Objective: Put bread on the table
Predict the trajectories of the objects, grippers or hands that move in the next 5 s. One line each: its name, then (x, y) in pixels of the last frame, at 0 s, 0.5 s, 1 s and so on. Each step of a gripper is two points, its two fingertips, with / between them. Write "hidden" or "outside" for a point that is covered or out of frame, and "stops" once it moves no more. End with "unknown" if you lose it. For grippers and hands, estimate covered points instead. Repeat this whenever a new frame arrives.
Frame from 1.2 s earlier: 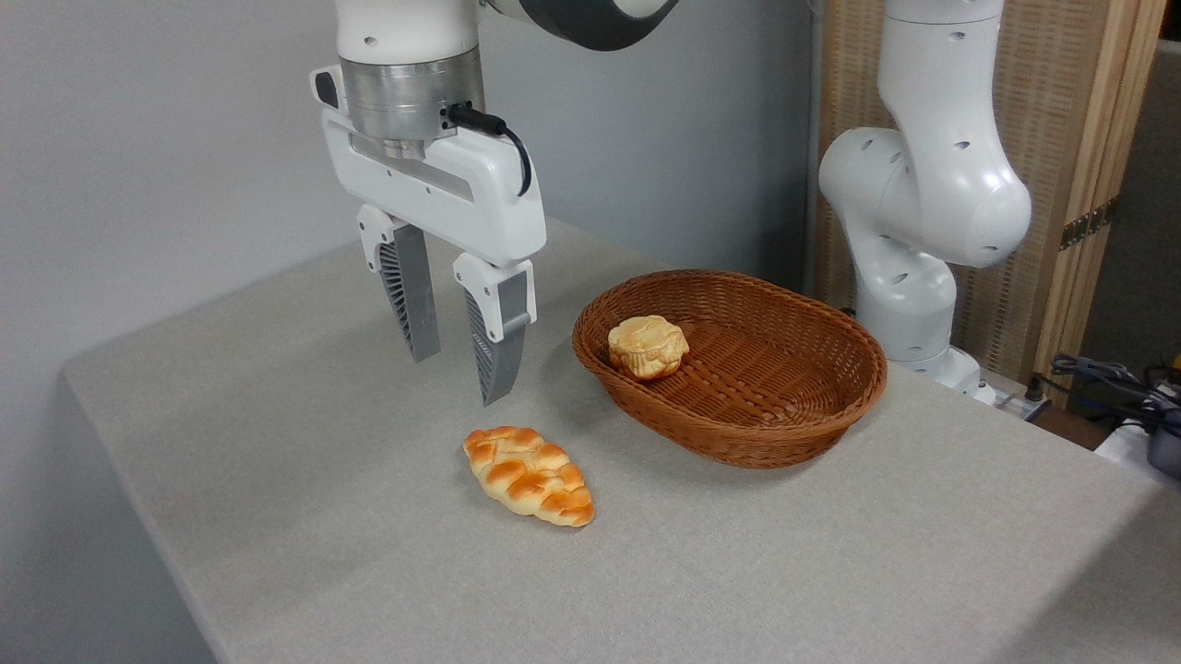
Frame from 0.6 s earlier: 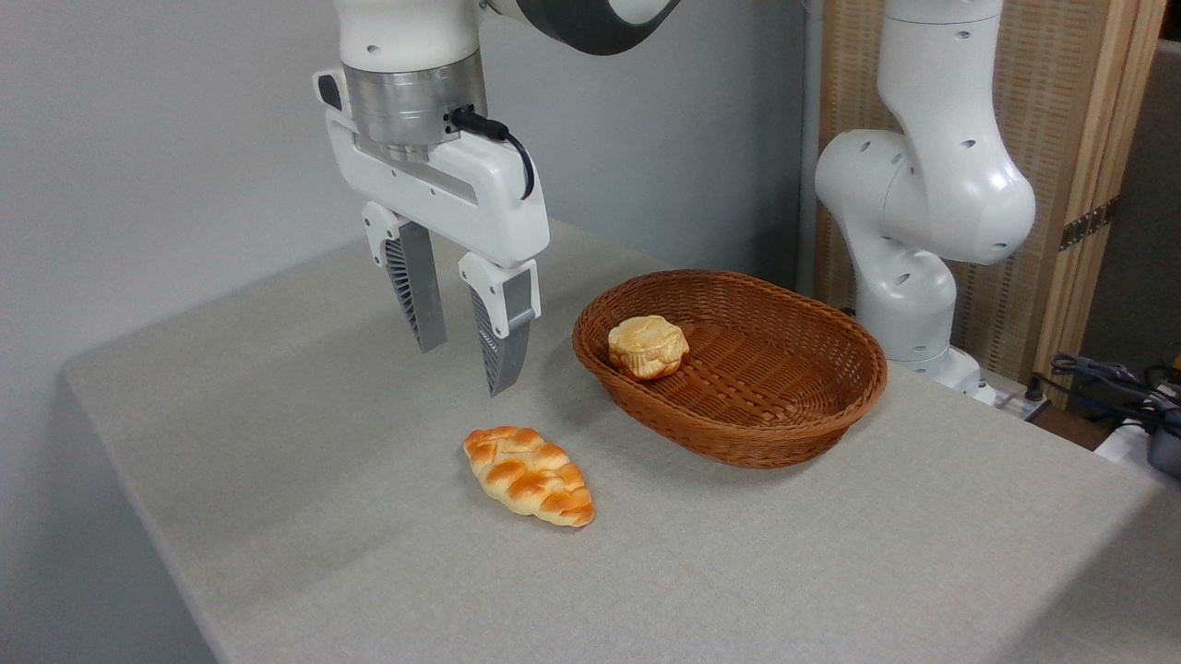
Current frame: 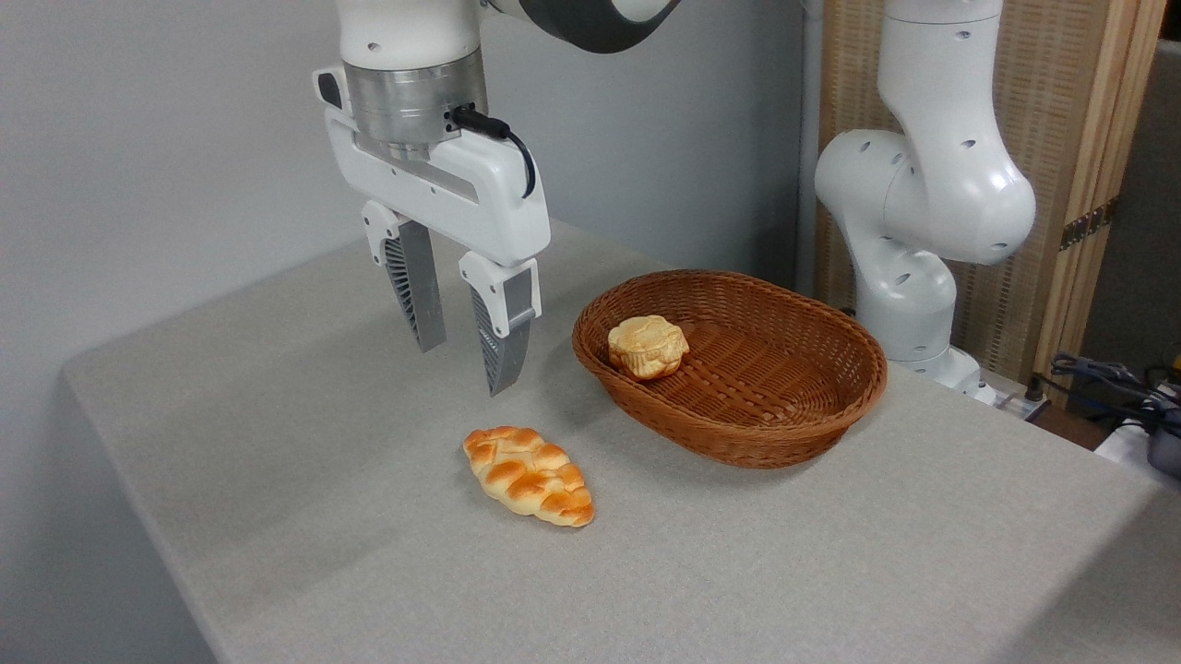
robot gripper: (504, 391)/(432, 347) (504, 391)/(432, 347) (504, 391)/(432, 347) (535, 379)/(467, 336) (566, 367)/(502, 324) (604, 355)/(550, 312) (657, 348)/(622, 307) (662, 356)/(647, 317) (658, 360)/(652, 329) (655, 363)/(655, 341) (651, 354)/(651, 334)

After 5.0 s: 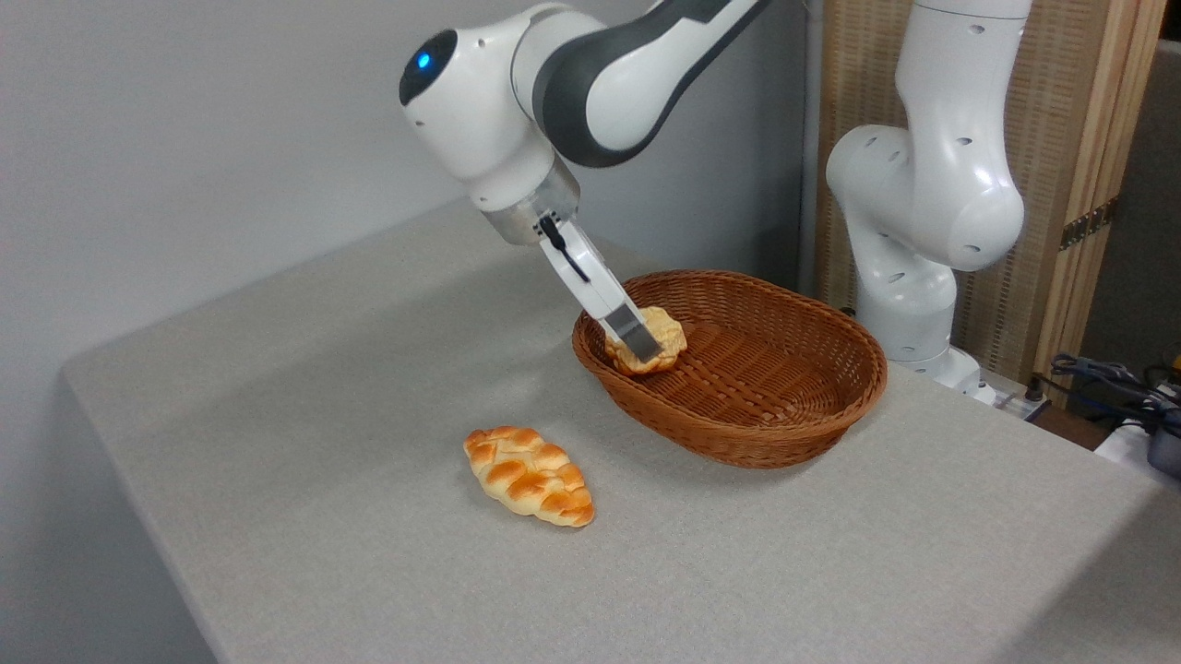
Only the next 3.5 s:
round golden bread bun: (646, 341) (594, 345) (543, 349) (511, 385) (497, 400) (498, 398) (503, 398) (511, 402)
robot gripper: (651, 354)/(651, 334) (600, 357)/(598, 337) (548, 360)/(544, 339) (514, 399)/(511, 378) (499, 418)/(496, 387) (493, 418)/(488, 371) (473, 400)/(454, 350) (446, 373)/(405, 327)

